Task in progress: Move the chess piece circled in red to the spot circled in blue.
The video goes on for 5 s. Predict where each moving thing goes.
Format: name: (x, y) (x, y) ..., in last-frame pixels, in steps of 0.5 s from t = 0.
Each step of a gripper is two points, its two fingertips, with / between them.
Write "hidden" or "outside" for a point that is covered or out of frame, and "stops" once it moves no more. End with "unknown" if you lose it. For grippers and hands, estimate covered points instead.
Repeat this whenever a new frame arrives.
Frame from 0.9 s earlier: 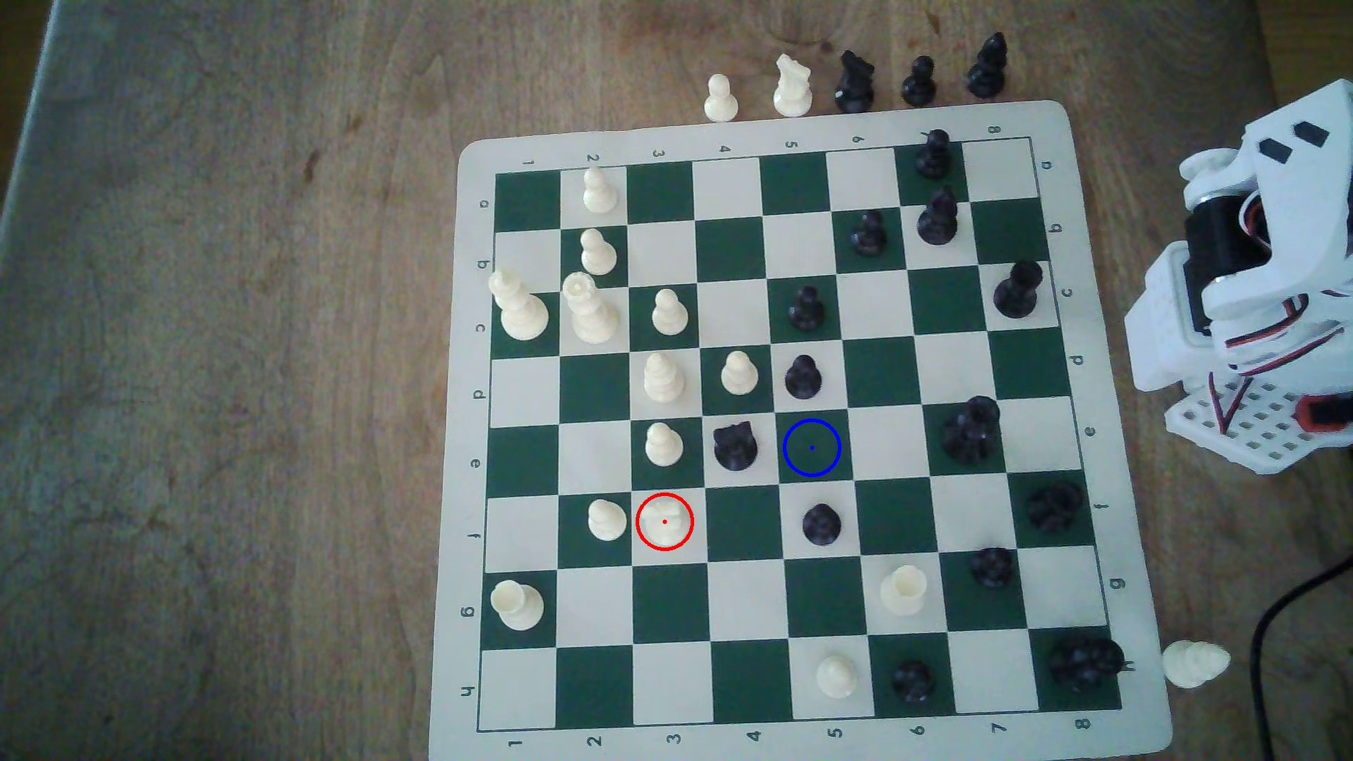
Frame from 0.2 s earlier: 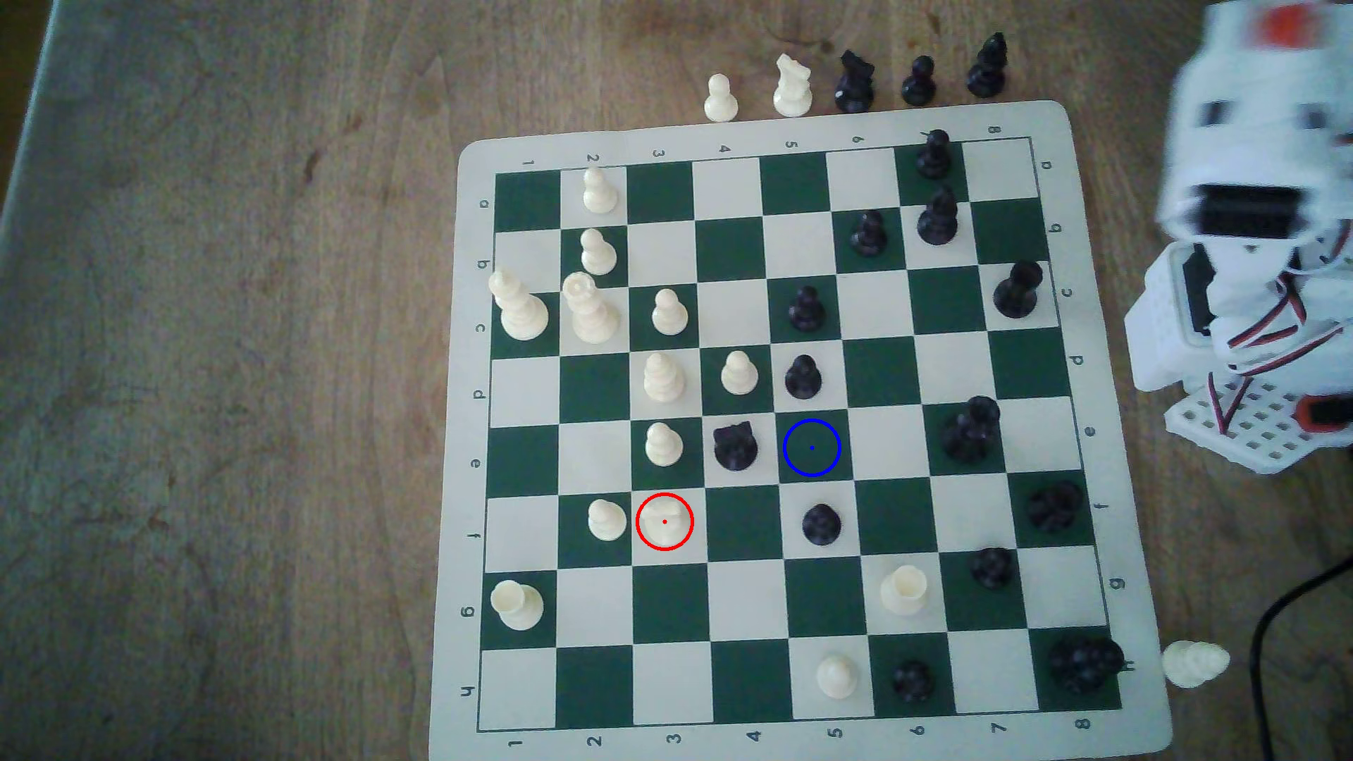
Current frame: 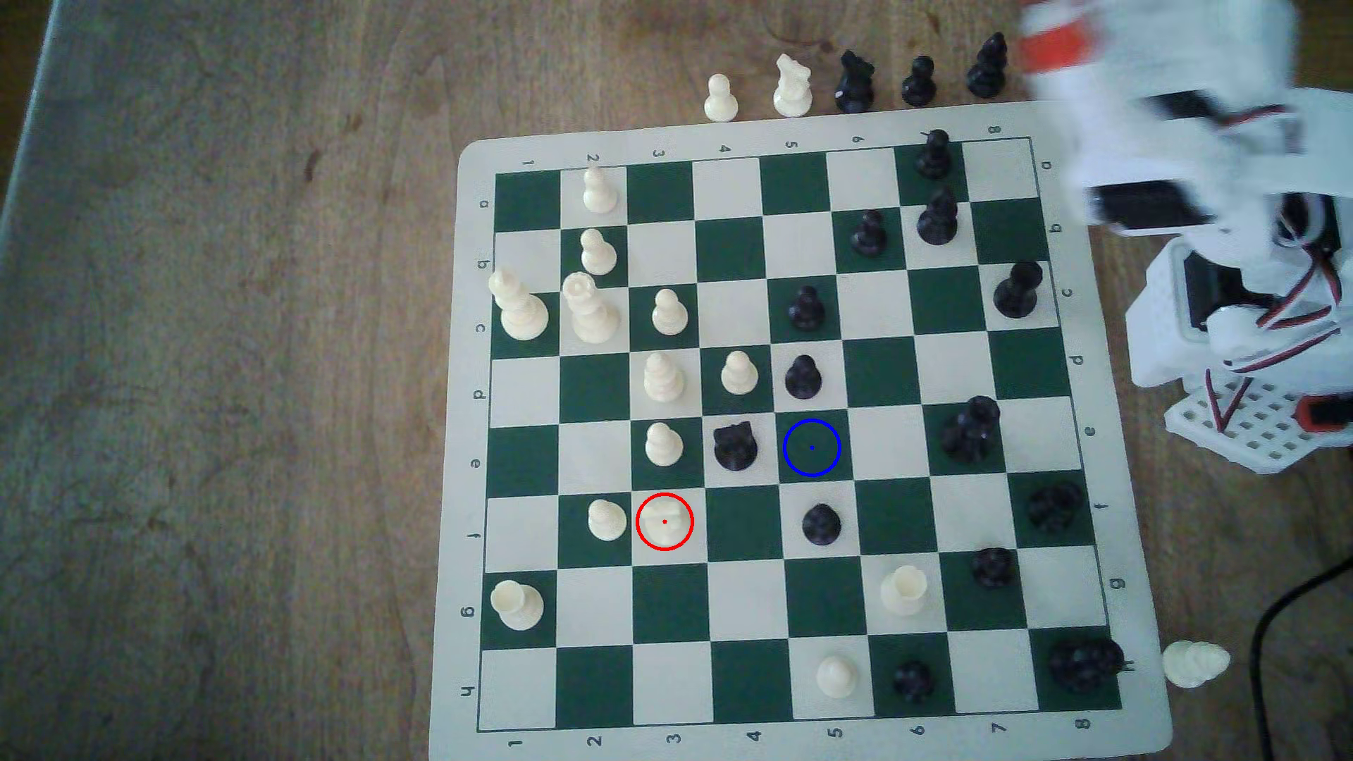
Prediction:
white chess knight: (664, 520) (664, 520) (664, 520) (664, 520) (664, 520) (664, 520) (664, 520) (664, 520) (662, 515) (662, 512) (687, 490)
gripper: (978, 9)/(978, 9) (808, 222)/(808, 223) (779, 403)/(781, 409) (721, 466)/(725, 490) (701, 491)/(706, 528) (690, 511)/(695, 548) (667, 502)/(672, 536) (638, 506)/(643, 537) (635, 509)/(638, 530) (636, 511)/(637, 518) (646, 486)/(647, 494)

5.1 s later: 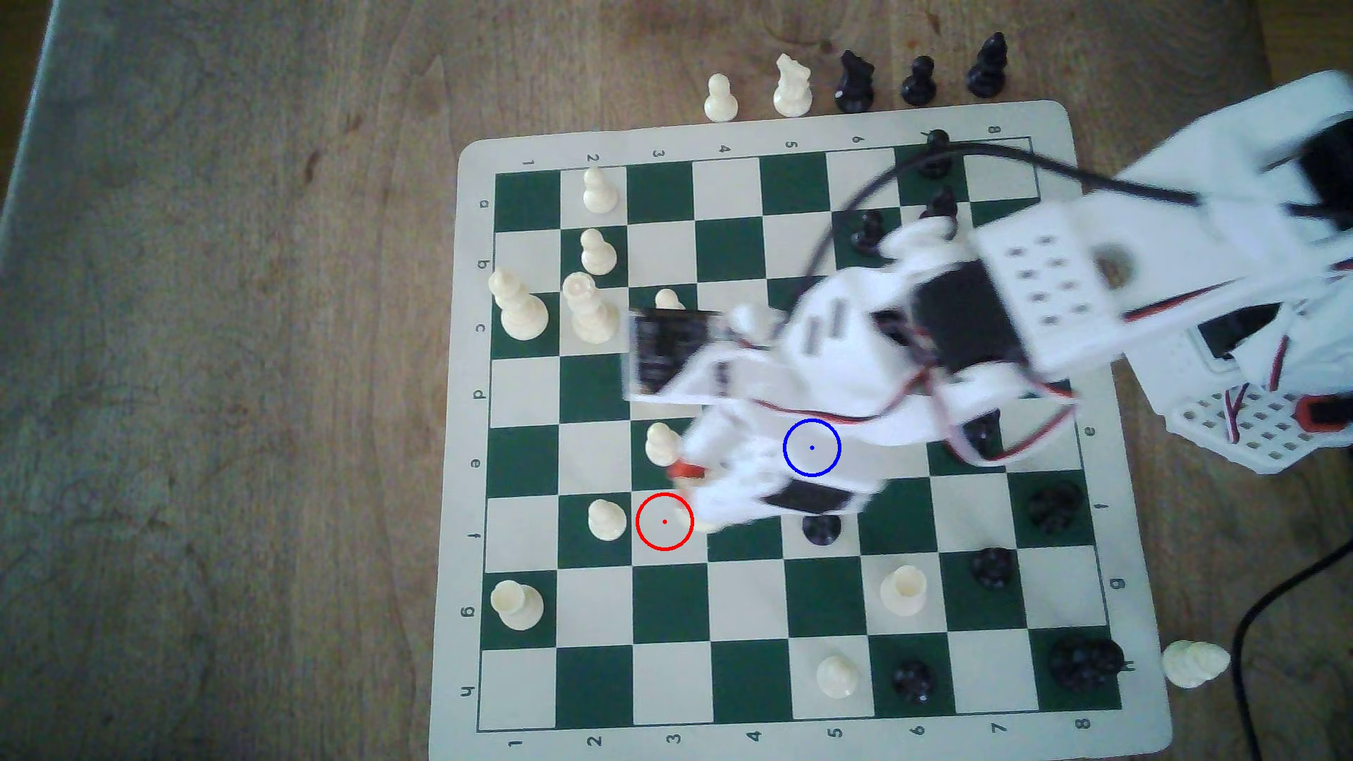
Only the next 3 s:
white chess knight: (693, 484) (794, 456) (813, 445) stops
gripper: (670, 489)/(671, 497) (784, 449)/(786, 456) (786, 440)/(787, 447) (782, 436)/(783, 443) (778, 428)/(779, 435) (778, 431)/(780, 441) (788, 431)/(794, 454)

